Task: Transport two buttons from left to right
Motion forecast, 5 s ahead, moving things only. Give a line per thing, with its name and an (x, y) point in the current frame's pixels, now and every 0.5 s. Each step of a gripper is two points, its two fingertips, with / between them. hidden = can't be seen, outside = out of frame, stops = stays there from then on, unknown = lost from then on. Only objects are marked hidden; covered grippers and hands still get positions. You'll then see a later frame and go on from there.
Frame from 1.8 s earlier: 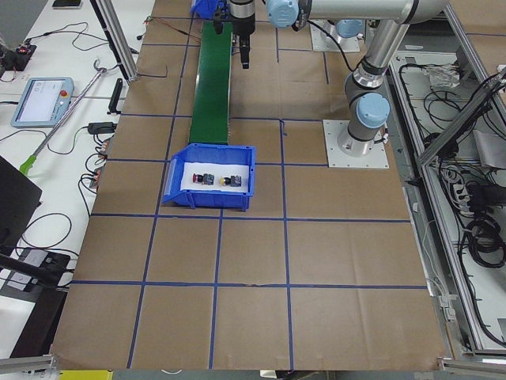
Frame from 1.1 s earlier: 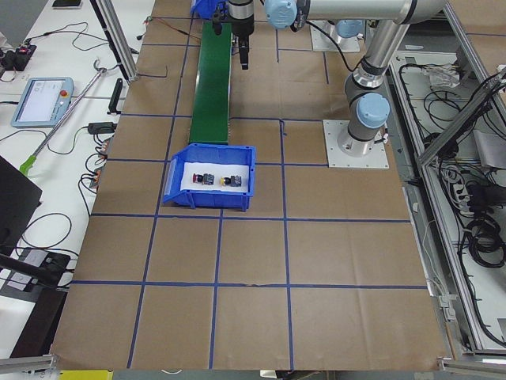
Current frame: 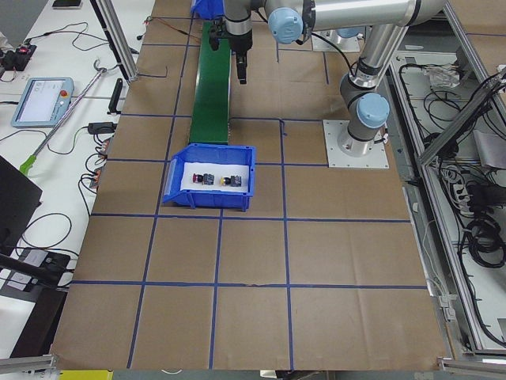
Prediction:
yellow push button: (231, 181) (231, 181) (231, 181) (231, 181) (231, 181) (231, 181) (231, 181) (231, 181) (225, 176) (215, 147) (205, 115)
robot's left gripper: (244, 83)/(244, 65) (242, 129)/(244, 108) (237, 166)/(239, 143) (231, 181)/(234, 160) (232, 186)/(235, 166) (232, 189)/(234, 169) (231, 189)/(234, 171) (232, 185)/(233, 177) (225, 182)/(226, 173) (216, 156)/(218, 147) (206, 120)/(208, 112)

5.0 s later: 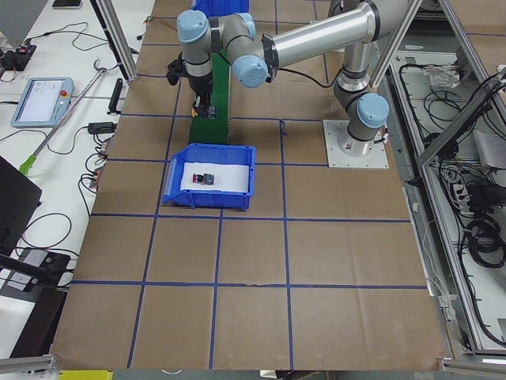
yellow push button: (204, 112) (206, 109) (207, 106) (208, 105) (208, 105) (208, 102) (209, 99) hidden hidden hidden hidden
robot's left gripper: (205, 116)/(208, 108) (208, 94)/(210, 87) (210, 103)/(211, 96) (209, 111)/(211, 104) (205, 108)/(209, 93) (201, 89)/(205, 73) (196, 96)/(200, 78) (196, 129)/(202, 109) (203, 161)/(209, 139) (204, 169)/(209, 149) (204, 179)/(209, 159)

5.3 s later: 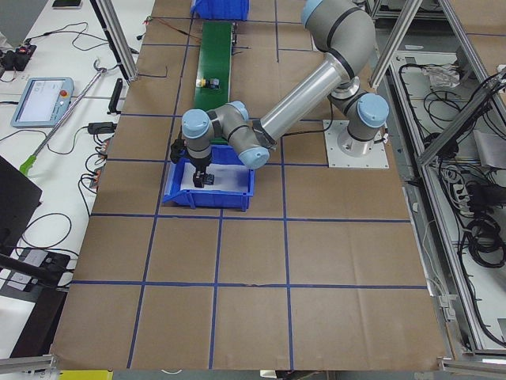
red push button: (203, 179) (202, 179) (201, 178) (199, 169) (195, 151) (192, 133) (196, 110) (201, 104) (207, 114) (208, 117) (209, 120)
robot's left gripper: (202, 186)/(206, 166) (200, 189)/(204, 171) (200, 185)/(202, 176) (193, 178)/(195, 169) (188, 160)/(191, 151) (188, 139)/(191, 130) (192, 111)/(194, 103) (199, 107)/(200, 99) (204, 119)/(206, 112) (207, 125)/(209, 118) (204, 125)/(207, 115)
robot's right gripper: outside outside outside outside outside outside outside (233, 6)/outside (226, 12)/(228, 3) (221, 19)/(223, 9) (220, 19)/(222, 10)

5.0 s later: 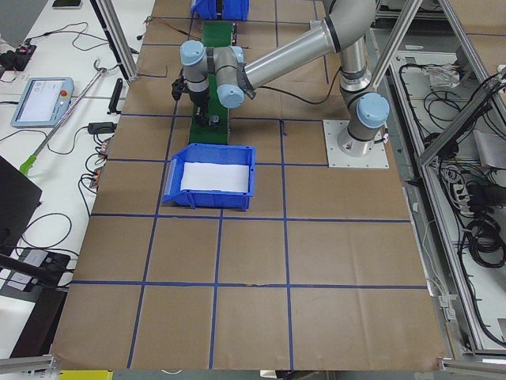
red push button: (209, 120) (209, 117) (210, 113) (210, 109) (210, 105) (211, 102) (211, 98) (212, 95) (212, 92) (212, 88) (212, 84)
robot's left gripper: (204, 125)/(206, 114) (197, 113)/(201, 97) (213, 85)/(217, 69) (235, 74)/(237, 58) (242, 76)/(244, 60) (239, 75)/(241, 58) (236, 73)/(237, 57) stops
robot's right gripper: (220, 19)/(222, 10) (220, 19)/(222, 9) (220, 23)/(222, 13) (216, 31)/(218, 22) (215, 38)/(217, 28) (216, 42)/(218, 32) (216, 38)/(217, 32) (212, 9)/(213, 4) outside outside (230, 3)/outside

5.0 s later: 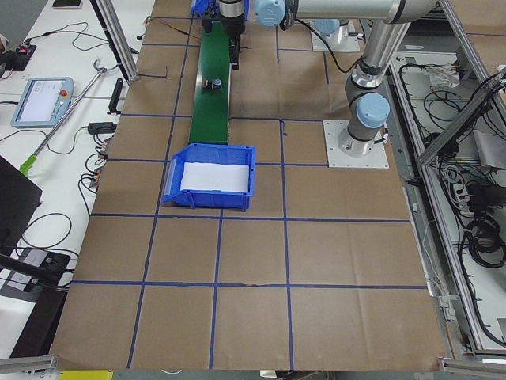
red push button: (212, 84) (212, 81) (212, 78) (213, 75) (213, 71) (214, 68) (214, 65) (214, 63) (214, 60) (214, 58) (214, 55)
robot's right gripper: (230, 4)/outside (233, 5)/(233, 2) (234, 5)/(234, 1) (234, 4)/outside outside outside outside outside outside outside (219, 6)/outside

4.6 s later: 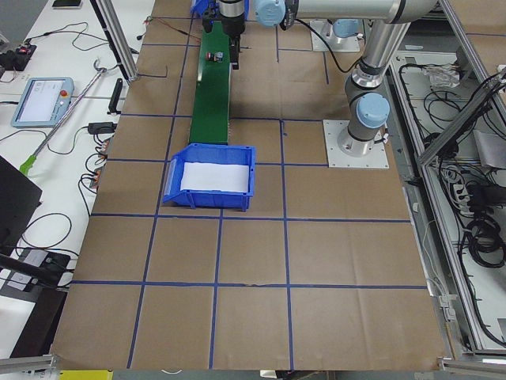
red push button: (214, 57) (214, 54) (215, 51) (215, 49) (215, 46) (215, 43) (216, 41) (216, 39) (216, 37) hidden hidden
robot's right gripper: outside (219, 9)/outside (217, 20)/(218, 11) (216, 26)/(217, 17) (215, 30)/(217, 21) (216, 32)/(217, 23) (216, 34)/(217, 25) (216, 35)/(218, 27) (217, 38)/(219, 29) (218, 40)/(219, 34) (218, 27)/(218, 22)

